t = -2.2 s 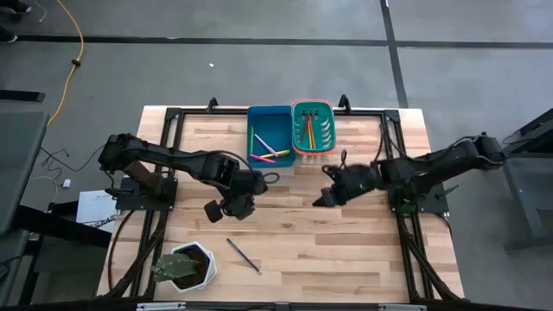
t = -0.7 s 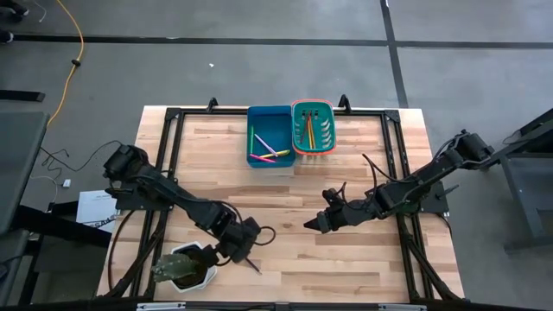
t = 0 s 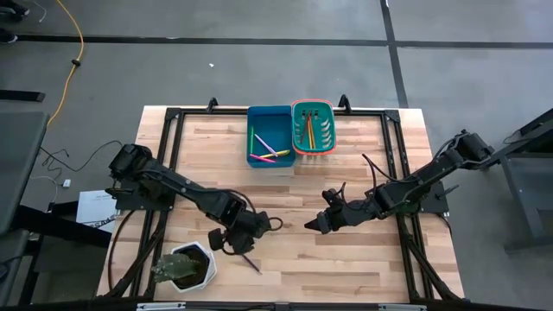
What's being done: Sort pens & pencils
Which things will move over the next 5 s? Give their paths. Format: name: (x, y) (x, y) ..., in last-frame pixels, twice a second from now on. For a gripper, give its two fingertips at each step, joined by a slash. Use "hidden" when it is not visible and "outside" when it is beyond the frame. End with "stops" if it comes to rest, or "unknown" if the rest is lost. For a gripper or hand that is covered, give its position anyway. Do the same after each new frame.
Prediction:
robot's left gripper: (250, 241)/(245, 243) (258, 228)/(254, 230) (260, 210)/(257, 214) (256, 210)/(255, 214) (262, 209)/(264, 212) (259, 224)/(262, 226) (266, 243)/(270, 244) (261, 253)/(265, 254) (256, 251)/(260, 251) (249, 248)/(253, 249) (243, 247)/(247, 248)
robot's right gripper: (305, 226)/(306, 226) (304, 226)/(306, 225) (302, 220)/(304, 219) (304, 205)/(305, 204) (326, 191)/(326, 188) (338, 185)/(337, 182) (342, 192)/(341, 190) stops

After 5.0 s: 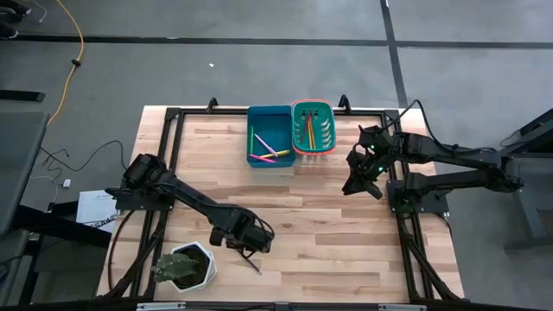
robot's left gripper: (243, 247)/(247, 248) (237, 245)/(242, 246) (240, 253)/(243, 255) (231, 247)/(233, 251) (233, 241)/(234, 245) (239, 244)/(239, 249) (242, 250)/(242, 254) (248, 252)/(246, 256) (249, 258)/(247, 262) stops
robot's right gripper: (344, 194)/(342, 191) (344, 194)/(342, 191) (343, 194)/(342, 191) (332, 191)/(331, 188) (326, 183)/(325, 181) (325, 175)/(325, 173) (325, 170)/(325, 168) (325, 165)/(326, 163) stops

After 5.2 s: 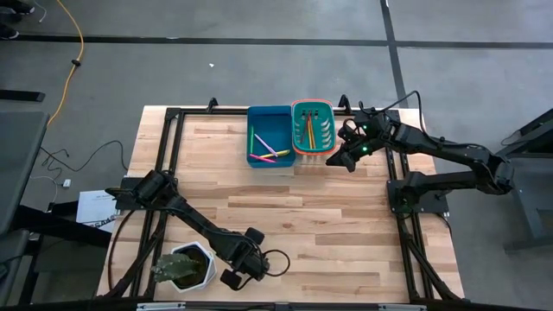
robot's left gripper: (249, 260)/(247, 264) (248, 261)/(247, 262) (247, 263)/(246, 265) (247, 264)/(247, 264) (254, 259)/(254, 259) (268, 243)/(268, 244) (283, 221)/(283, 221) (303, 197)/(303, 197) (326, 149)/(326, 150) (341, 117)/(341, 117) (344, 116)/(344, 117)
robot's right gripper: (325, 164)/(326, 162) (326, 164)/(326, 162) (325, 164)/(326, 162) (326, 164)/(326, 162) (325, 164)/(326, 162) (325, 164)/(326, 162) (326, 163)/(327, 161) (332, 157)/(332, 155) (342, 155)/(341, 153) (347, 146)/(345, 142) (338, 139)/(337, 133)

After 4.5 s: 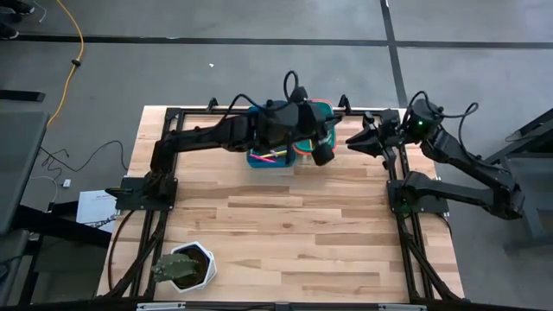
dark pencil: (334, 124) (338, 121) (340, 118) (340, 118) (340, 117) (340, 116) (340, 115) (340, 114) (340, 105) (325, 103) (316, 104)
robot's left gripper: (340, 118)/(341, 119) (344, 116)/(344, 117) (344, 113)/(344, 114) (345, 113)/(345, 114) (345, 113)/(345, 114) (346, 111)/(346, 112) (346, 110)/(346, 111) (342, 106)/(346, 115) (321, 93)/(327, 105) (281, 98)/(286, 109) (252, 119)/(252, 129)
robot's right gripper: (347, 146)/(346, 143) (339, 139)/(338, 133) (336, 140)/(334, 134) (333, 135)/(330, 129) (327, 132)/(325, 125) (327, 131)/(326, 127) (326, 128)/(326, 127) (326, 126)/(326, 126) (329, 113)/(329, 113) (317, 112)/(317, 111) (309, 113)/(309, 113)

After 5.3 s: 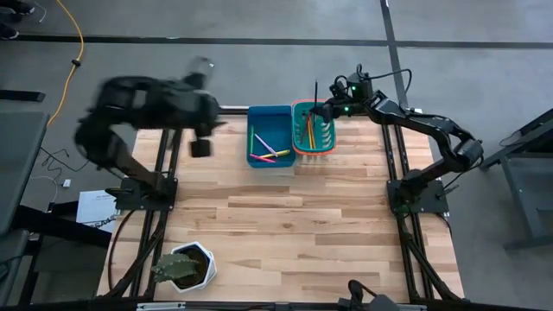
dark pencil: (315, 104) (318, 110) (313, 120) (311, 124) (311, 127) (307, 129) stops
robot's left gripper: (227, 114)/(228, 123) (196, 118)/(197, 125) (214, 153)/(214, 159) (220, 161)/(221, 167) (222, 164)/(223, 170) (221, 164)/(222, 170) (224, 172)/(225, 177) (225, 184)/(225, 189) stops
robot's right gripper: (310, 110)/(310, 110) (314, 117)/(314, 117) (309, 130)/(309, 130) (307, 128)/(307, 128) (308, 130)/(309, 130) (305, 123)/(307, 123) (307, 114)/(308, 114) (322, 103)/(322, 102) (350, 93)/(349, 92) (388, 109)/(384, 105) (400, 142)/(398, 136)

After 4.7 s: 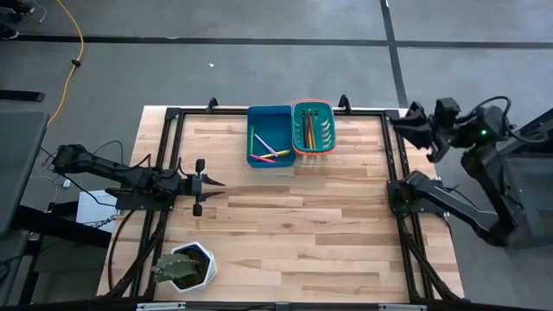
robot's right gripper: (391, 124)/(388, 119) (419, 144)/(417, 137) (425, 112)/(430, 108) (396, 109)/(400, 106) (370, 123)/(373, 119) (347, 142)/(350, 137) (342, 153)/(344, 147) (340, 161)/(342, 156) (338, 176)/(339, 170) (339, 187)/(339, 181) (339, 192)/(339, 187)

